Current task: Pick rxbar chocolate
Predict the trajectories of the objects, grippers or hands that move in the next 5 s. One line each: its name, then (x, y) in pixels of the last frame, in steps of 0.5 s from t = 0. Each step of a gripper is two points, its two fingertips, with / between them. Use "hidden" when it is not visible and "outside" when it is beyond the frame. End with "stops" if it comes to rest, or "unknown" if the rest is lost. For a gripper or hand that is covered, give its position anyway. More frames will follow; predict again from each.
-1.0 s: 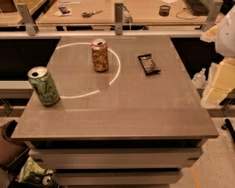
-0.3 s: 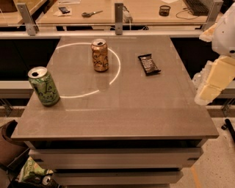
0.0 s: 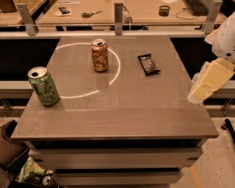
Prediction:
robot gripper: (193, 100)/(206, 40) (175, 100)/(208, 54) (156, 98)/(203, 66) (147, 84)/(194, 65) (147, 72)/(190, 57) (143, 64)/(184, 52) (134, 60)/(174, 48) (127, 64)/(165, 51) (125, 65)/(163, 52) (126, 65)/(164, 54) (127, 66)/(165, 56)

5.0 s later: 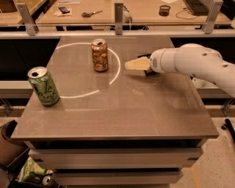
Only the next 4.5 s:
black rxbar chocolate bar: (149, 65) (149, 65) (149, 65) (149, 65) (149, 64) (150, 63) (152, 61) (156, 55) (162, 41) (167, 27)
robot gripper: (127, 66)/(165, 56) (130, 69)/(167, 60) (132, 70)/(166, 61) (135, 70)/(164, 62) (140, 67)/(158, 62) (144, 64)/(155, 62) (147, 61)/(157, 59) (150, 55)/(160, 53) (156, 42)/(167, 40) (162, 28)/(172, 27)

